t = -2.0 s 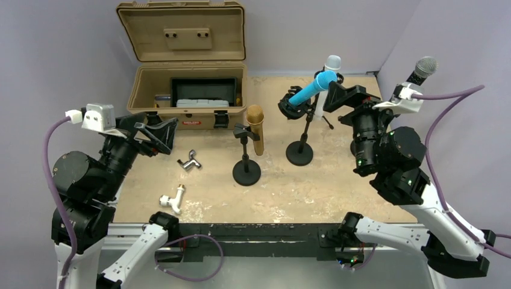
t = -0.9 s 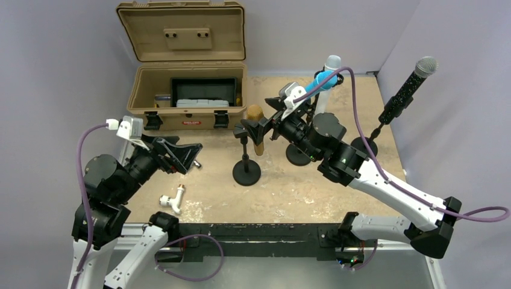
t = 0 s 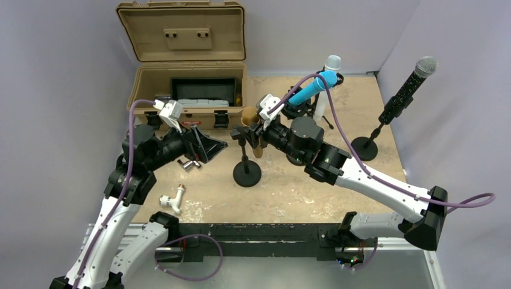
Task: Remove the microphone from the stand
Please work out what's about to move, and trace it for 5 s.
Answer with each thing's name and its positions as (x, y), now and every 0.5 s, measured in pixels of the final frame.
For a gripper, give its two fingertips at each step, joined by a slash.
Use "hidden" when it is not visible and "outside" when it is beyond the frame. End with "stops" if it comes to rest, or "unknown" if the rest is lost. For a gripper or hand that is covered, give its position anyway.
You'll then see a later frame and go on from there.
gold microphone: (253, 129) (237, 134) (229, 139) (233, 133) (230, 132) (231, 121) (234, 115) (235, 147) (233, 168) (241, 177) (241, 185)
black round-base stand with clip: (245, 162) (236, 169) (232, 172) (235, 169) (235, 169) (232, 168) (222, 166) (207, 172) (204, 178) stops
robot's left gripper: (209, 137)/(226, 143) (191, 143)/(212, 154) (196, 151)/(214, 165) (210, 139)/(224, 155) (218, 139)/(227, 150) (213, 142)/(218, 147) (194, 143)/(202, 147) (188, 142)/(197, 146) (187, 148)/(205, 155) (182, 147)/(203, 156) (167, 148)/(190, 158)
robot's right gripper: (238, 126)/(247, 116) (219, 135)/(225, 122) (212, 144)/(214, 130) (216, 139)/(216, 126) (213, 139)/(213, 125) (211, 127)/(213, 114) (223, 98)/(232, 89) (221, 133)/(229, 129) (221, 155)/(230, 154) (230, 161)/(239, 160) (231, 166)/(242, 164)

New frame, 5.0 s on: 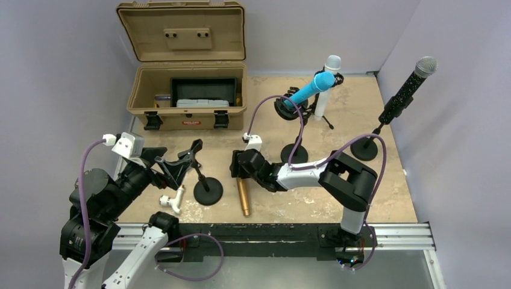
gold microphone: (241, 186) (238, 186) (244, 185) (258, 185) (261, 185) (252, 185) (245, 185) stops
blue microphone: (311, 89) (310, 91) (307, 89) (306, 89) (306, 89) (306, 89) (305, 90) (303, 91) stops
robot's left gripper: (167, 148)/(190, 159) (165, 150)/(189, 161) (165, 152)/(188, 162) (164, 152)/(188, 160) (160, 154)/(184, 160) (160, 155)/(184, 162) (159, 156)/(182, 163) (161, 156)/(185, 163) (163, 154)/(186, 161) (168, 152)/(191, 159) (171, 151)/(193, 157)
robot's right gripper: (231, 166)/(243, 165) (228, 169)/(244, 167) (216, 162)/(237, 156) (204, 167)/(218, 154) (189, 169)/(201, 162) (184, 158)/(198, 155) (186, 155)/(197, 154) (192, 168)/(201, 166) (195, 172)/(210, 166) (208, 162)/(223, 146) (263, 124)/(284, 115)

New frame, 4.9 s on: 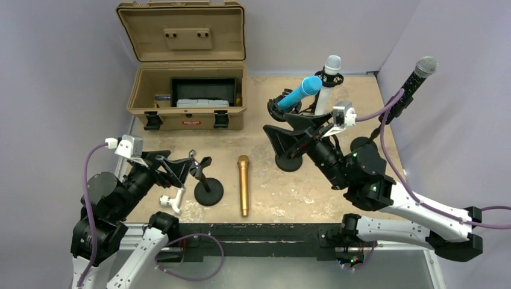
blue microphone: (301, 92) (301, 92) (301, 92) (300, 94) (299, 94) (304, 89) (308, 78) (260, 126) (254, 180) stops
robot's left gripper: (170, 151)/(193, 157) (174, 150)/(196, 156) (182, 118)/(204, 127) (179, 119)/(204, 130) stops
robot's right gripper: (262, 125)/(281, 114) (285, 120)/(306, 119) (292, 101)/(312, 97) (286, 97)/(301, 94) (286, 95)/(299, 94) (290, 92)/(300, 92) (298, 70)/(308, 68) (247, 144)/(251, 135) (249, 187)/(253, 183) (254, 187)/(260, 187) (251, 182)/(257, 182)

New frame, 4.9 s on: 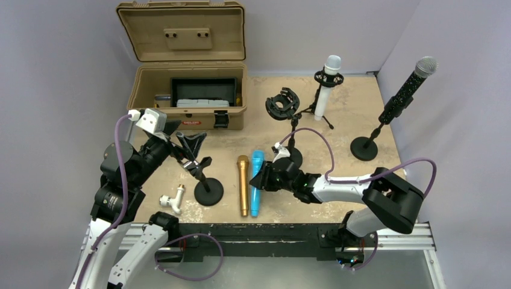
gold microphone: (244, 184) (244, 184) (234, 185) (227, 186) stops
blue microphone: (256, 182) (256, 183) (246, 183) stops
robot's right gripper: (251, 182)/(257, 183) (250, 182)/(258, 182) (249, 180)/(261, 181) (268, 161)/(278, 160) (303, 125)/(320, 129) (304, 113)/(317, 113) (294, 119)/(304, 116) (294, 119)/(302, 117) (293, 118)/(302, 115) (293, 123)/(302, 121) (293, 135)/(304, 134)

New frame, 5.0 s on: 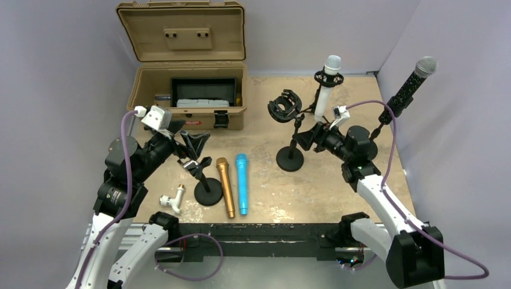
black round-base stand with shock mount: (289, 129) (289, 129) (289, 129) (290, 130) (288, 135) (286, 140) (285, 143) (285, 143) (285, 143) (284, 142) (276, 140)
robot's right gripper: (293, 135)/(305, 133) (295, 112)/(305, 110) (295, 114)/(303, 113) (297, 116)/(304, 114) (298, 118)/(304, 117) (294, 131)/(301, 131) (301, 132)/(315, 132) (303, 136)/(315, 135) (289, 146)/(301, 146) (286, 139)/(298, 138) (280, 138)/(288, 136)

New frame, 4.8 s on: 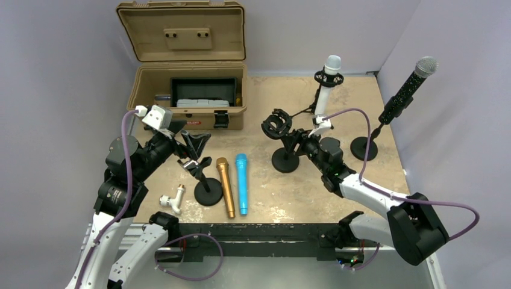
black round-base stand with shock mount: (281, 141) (266, 139) (251, 138) (247, 137) stops
white microphone: (327, 86) (327, 86) (327, 86) (327, 86) (327, 86) (327, 86) (327, 86) (327, 86) (328, 82) (332, 67) (337, 45)
robot's right gripper: (282, 136)/(293, 135) (268, 140)/(273, 137) (249, 130)/(255, 127) (260, 129)/(275, 124) (294, 117)/(311, 119) (329, 71)/(348, 78) (325, 55)/(346, 60) (323, 60)/(341, 63) (326, 57)/(340, 58) (330, 41)/(345, 42) (339, 11)/(355, 12)

